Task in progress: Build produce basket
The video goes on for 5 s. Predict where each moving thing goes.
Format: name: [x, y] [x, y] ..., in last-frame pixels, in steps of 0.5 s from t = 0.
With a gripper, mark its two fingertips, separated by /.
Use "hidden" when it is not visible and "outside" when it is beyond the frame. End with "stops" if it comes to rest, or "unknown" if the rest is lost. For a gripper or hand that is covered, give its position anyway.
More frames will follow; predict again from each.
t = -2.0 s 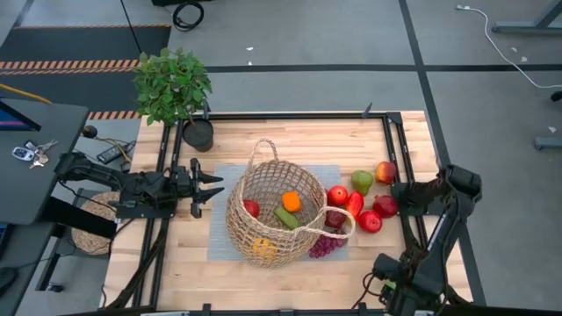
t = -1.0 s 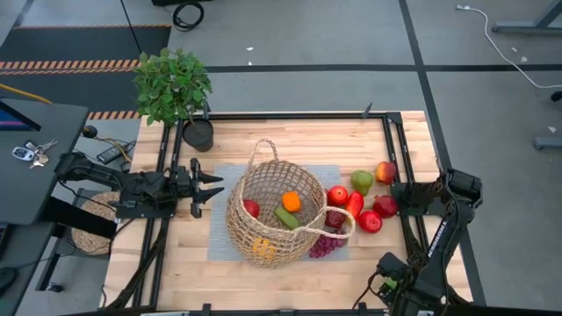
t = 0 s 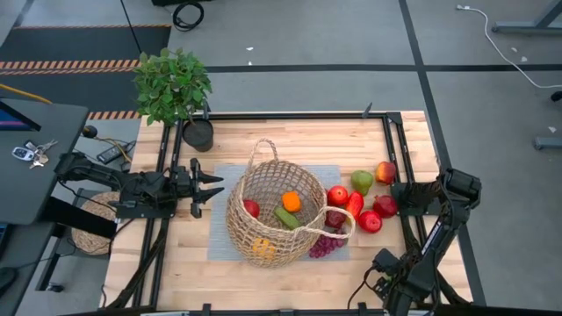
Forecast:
green lime: [391, 283] [381, 287] [343, 279] [308, 254] [292, 226] [281, 200] [280, 196] [290, 203] [301, 213] [300, 218] [298, 218]
right gripper: [385, 274]/[396, 292] [379, 275]/[384, 298] [341, 264]/[338, 291] [306, 238]/[302, 266] [289, 211]/[287, 239] [281, 187]/[277, 211] [281, 185]/[277, 206] [290, 193]/[287, 213] [302, 203]/[298, 222] [306, 200]/[301, 224] [315, 192]/[310, 222]

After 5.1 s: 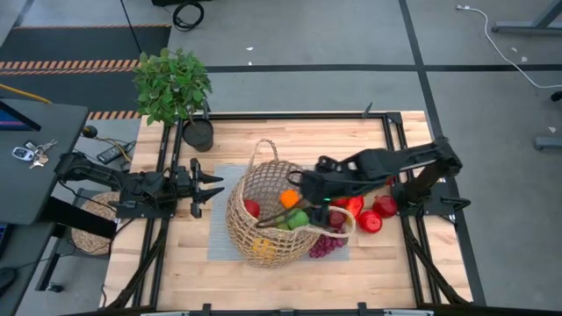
green lime: [298, 219] [298, 219] [298, 219] [298, 218] [298, 214] [298, 212] [297, 206] [296, 199] stops
right gripper: [316, 191]/[312, 222] [355, 188]/[347, 218] [375, 190]/[365, 218] [375, 191]/[365, 218] [366, 185]/[357, 212] [361, 169]/[350, 197] [360, 150]/[349, 177] [361, 132]/[349, 158] [367, 123]/[354, 149] [367, 126]/[358, 153] [365, 147]/[358, 173]

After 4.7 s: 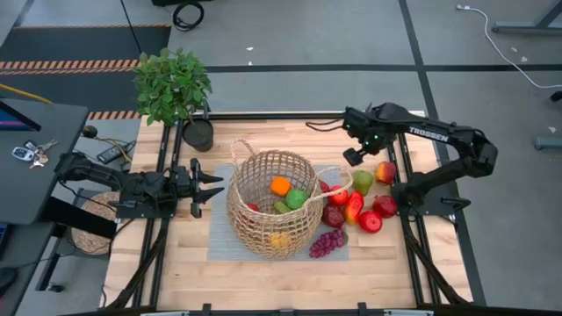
green pear: [362, 182] [362, 182] [364, 182] [360, 175] [345, 144] [331, 132] [316, 135] [299, 143] [281, 156] [278, 161] [272, 167]
right gripper: [364, 133]/[360, 161] [365, 160]/[357, 184] [369, 169]/[357, 187] [365, 164]/[353, 181] [352, 129]/[337, 147] [339, 117]/[323, 137] [322, 118]/[310, 143] [302, 128]/[293, 158] [280, 145]/[283, 171] [276, 152]/[283, 176] [270, 156]/[275, 183]

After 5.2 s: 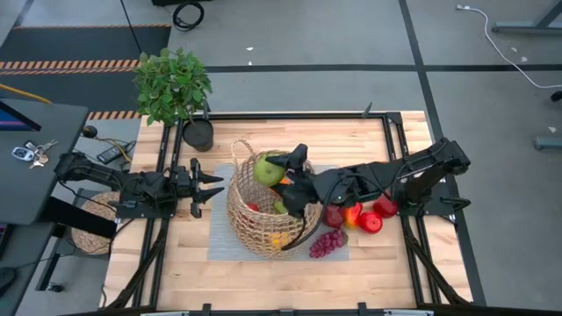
green pear: [269, 170] [271, 171] [273, 171] [276, 172] [266, 181] [263, 190] [258, 197] [266, 200] stops
right gripper: [266, 158]/[270, 186] [270, 159]/[270, 185] [273, 160]/[270, 184] [277, 161]/[270, 183] [267, 170]/[263, 193] [266, 177]/[264, 200] [272, 173]/[269, 202] [294, 168]/[289, 197] [312, 188]/[310, 218] [329, 207]/[330, 239] [341, 215]/[337, 247]

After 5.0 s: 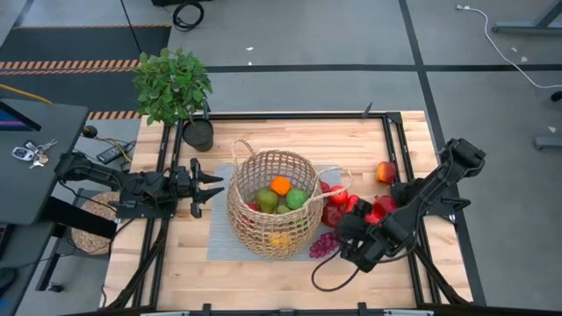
dark red apple: [333, 216] [333, 216] [333, 212] [331, 211] [331, 213] [330, 216] [330, 227] [323, 230] [310, 216] [299, 189] [291, 184]
right gripper: [341, 215]/[337, 247] [343, 211]/[346, 242] [334, 201]/[338, 230] [332, 199]/[334, 226] [334, 202]/[334, 227] [336, 206]/[334, 229] [333, 214]/[333, 239] [327, 215]/[325, 243] [313, 200]/[312, 229] [303, 174]/[299, 201] [296, 169]/[289, 198]

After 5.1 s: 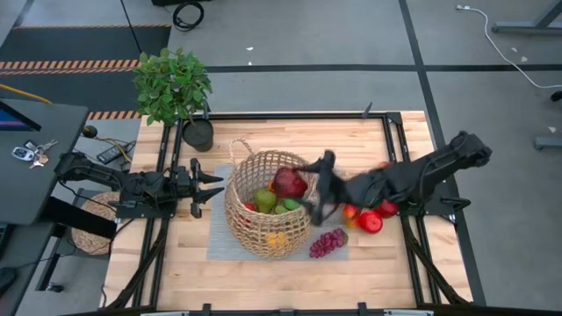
dark red apple: [289, 183] [284, 178] [280, 175] [277, 180] [274, 185] [273, 186] [272, 183] [274, 178] [276, 177] [280, 188] [282, 205]
right gripper: [294, 169]/[287, 197] [285, 170]/[285, 194] [278, 171]/[282, 191] [274, 173]/[279, 195] [271, 176]/[276, 199] [270, 176]/[275, 200] [271, 173]/[273, 197] [275, 167]/[273, 191] [279, 164]/[274, 188] [283, 172]/[280, 195] [284, 169]/[278, 197]

